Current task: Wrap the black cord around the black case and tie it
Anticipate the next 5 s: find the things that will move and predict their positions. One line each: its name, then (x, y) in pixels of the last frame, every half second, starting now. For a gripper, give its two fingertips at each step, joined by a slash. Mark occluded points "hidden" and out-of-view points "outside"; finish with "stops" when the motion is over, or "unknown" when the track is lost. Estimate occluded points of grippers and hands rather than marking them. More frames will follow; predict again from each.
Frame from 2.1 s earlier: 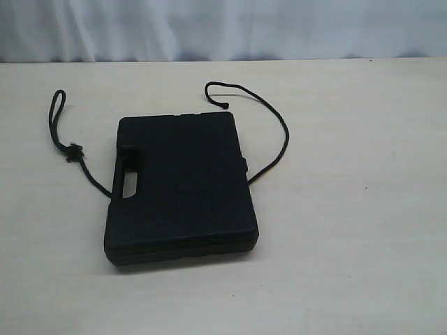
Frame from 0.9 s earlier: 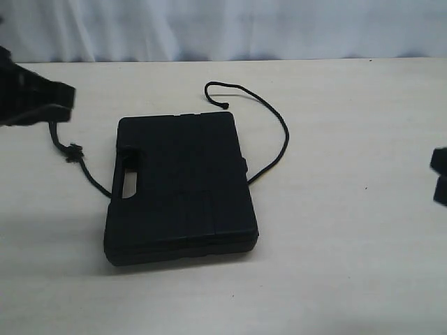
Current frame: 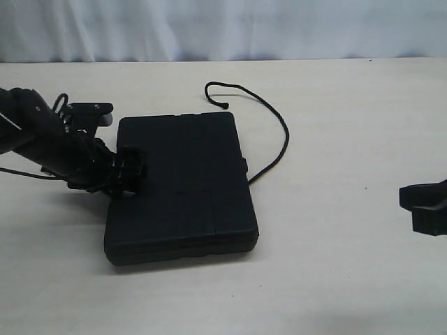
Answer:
black plastic case: (182, 187) (189, 196) (195, 191) (206, 185) (213, 182) (218, 180) (223, 178) (225, 177) (226, 170) (229, 166) (229, 148)
black cord: (173, 140) (177, 142) (180, 140) (180, 139) (181, 139) stops
left gripper: (145, 158)/(138, 184) (160, 148)/(152, 161) (171, 138)/(161, 145) (182, 130)/(171, 140) (187, 126)/(175, 137) (191, 124)/(177, 136) (193, 121)/(181, 133) (195, 120)/(182, 132) (194, 116)/(182, 128) (193, 97)/(182, 109) (145, 102)/(128, 125)
right gripper: (400, 195)/(413, 220) (383, 186)/(409, 225) (358, 153)/(411, 216) (229, 175)/(276, 186) (229, 197)/(256, 186) (244, 170)/(226, 225) (236, 189)/(205, 211) (225, 193)/(193, 191) (235, 183)/(207, 178) (251, 177)/(216, 169) (249, 154)/(218, 154)

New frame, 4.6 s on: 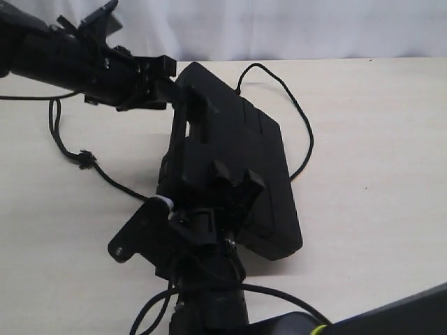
black plastic case: (230, 165) (228, 144) (223, 132) (215, 132) (218, 125) (222, 121) (222, 121) (222, 121) (221, 121) (217, 121) (217, 121)
black cord: (184, 137) (184, 139) (184, 140) (184, 140) (187, 134) (194, 129) (201, 127) (207, 127) (212, 128) (210, 130) (202, 118)
left gripper: (193, 93)/(182, 105) (132, 104)/(114, 130) (95, 131)/(75, 155) (91, 155)/(78, 163) (83, 136)/(74, 143) (88, 126)/(80, 135) (100, 113)/(92, 124) (125, 109)/(119, 119) (159, 115)/(154, 122) (152, 118)/(148, 125) (119, 89)/(115, 97)
right gripper: (254, 177)/(218, 167) (248, 148)/(218, 151) (240, 133)/(214, 143) (234, 133)/(207, 144) (237, 128)/(211, 138) (242, 125)/(216, 135) (243, 125)/(218, 135) (243, 125)/(218, 135) (243, 125)/(218, 135) (240, 126)/(214, 138) (239, 126)/(214, 138)

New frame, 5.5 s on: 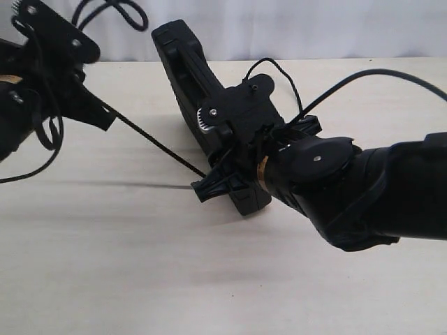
black plastic case: (217, 121) (217, 121) (217, 121) (217, 121) (217, 121) (210, 121) (196, 124) (193, 125) stops
black cord: (193, 103) (199, 119) (207, 131) (213, 132) (226, 135) (228, 131) (222, 128) stops
left gripper: (81, 50)/(76, 59) (114, 87)/(108, 95) (135, 113)/(129, 121) (156, 112)/(150, 121) (189, 110)/(184, 119) (190, 99)/(184, 107) (170, 87)/(164, 96) (169, 86)/(163, 95) stops
right gripper: (239, 126)/(214, 138) (239, 126)/(214, 138) (239, 126)/(214, 138) (239, 126)/(214, 138) (239, 126)/(214, 138) (233, 126)/(210, 141) (223, 129)/(203, 147) (242, 124)/(212, 157) (286, 131)/(248, 158) (251, 97)/(244, 115) (218, 74)/(238, 84)

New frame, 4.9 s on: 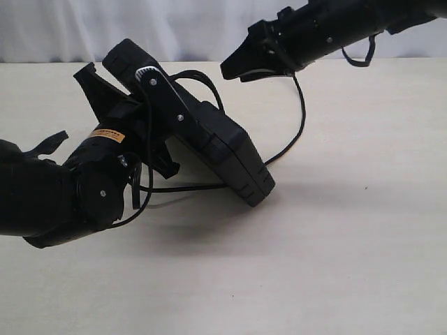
black plastic case: (192, 125) (192, 125) (181, 127) (166, 131) (164, 156) (166, 167) stops
black cord: (222, 127) (222, 127) (215, 128) (205, 126) (205, 124) stops
left gripper: (167, 85)/(161, 94) (166, 85)/(160, 94) (153, 82)/(146, 92) (135, 84)/(126, 106) (116, 104)/(120, 139) (136, 104)/(133, 139) (147, 106)/(148, 129) (146, 101)/(155, 117) (157, 92)/(168, 107) (176, 98)/(183, 109) (178, 102)/(180, 110)
right gripper: (222, 69)/(241, 80) (203, 92)/(228, 103) (198, 80)/(221, 104) (203, 72)/(212, 85) (199, 51)/(206, 65) (197, 42)/(204, 56) (199, 45)/(206, 59) (200, 46)/(207, 61) (200, 46)/(207, 61) (201, 44)/(209, 60) (214, 52)/(225, 66)

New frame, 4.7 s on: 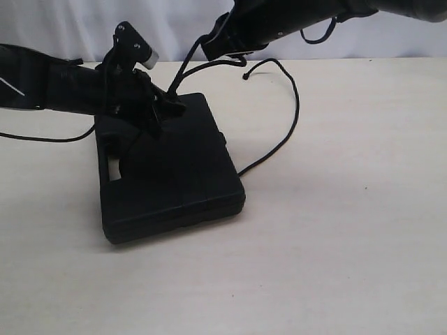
black cord: (207, 122) (206, 122) (205, 122) (203, 121) (213, 118) (210, 118) (204, 118) (194, 117) (195, 121) stops
left gripper: (181, 103)/(184, 110) (176, 102)/(178, 110) (172, 101)/(171, 109) (167, 100)/(165, 108) (167, 101)/(164, 111) (173, 100)/(171, 110) (179, 99)/(177, 109) (182, 103)/(179, 112) (186, 97)/(188, 108) (157, 40)/(136, 62) (175, 24)/(165, 66)
right gripper: (201, 43)/(210, 59) (223, 58)/(236, 72) (245, 74)/(262, 85) (267, 90)/(288, 98) (285, 74)/(298, 86) (280, 84)/(287, 95) (261, 93)/(269, 104) (207, 92)/(216, 102) (201, 90)/(211, 101) stops

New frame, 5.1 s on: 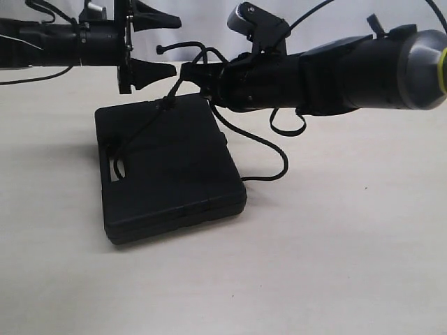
black plastic case: (168, 167) (168, 167) (168, 167) (168, 167) (168, 167) (168, 167) (168, 167) (167, 165) (161, 161) (155, 157) (149, 153)
black cord: (195, 122) (195, 122) (198, 122) (201, 121) (203, 121) (203, 121) (203, 123) (209, 133) (216, 133) (222, 133) (229, 133)
left gripper: (181, 23)/(176, 70) (194, 41)/(193, 54) (202, 30)/(202, 34) (209, 11)/(208, 13) (213, 0)/(212, 0) (213, 0)/(212, 0) (210, 0)/(210, 4) (189, 18)/(177, 38) (165, 48)/(154, 67) (141, 78)/(131, 96) (117, 108)/(108, 124)
right gripper: (200, 90)/(210, 100) (200, 90)/(210, 100) (211, 77)/(226, 89) (224, 61)/(246, 75) (227, 61)/(247, 78) (214, 85)/(219, 107) (217, 72)/(207, 93) (251, 17)/(260, 26) (295, 29)/(302, 37) (338, 40)/(343, 49) (381, 51)/(385, 60)

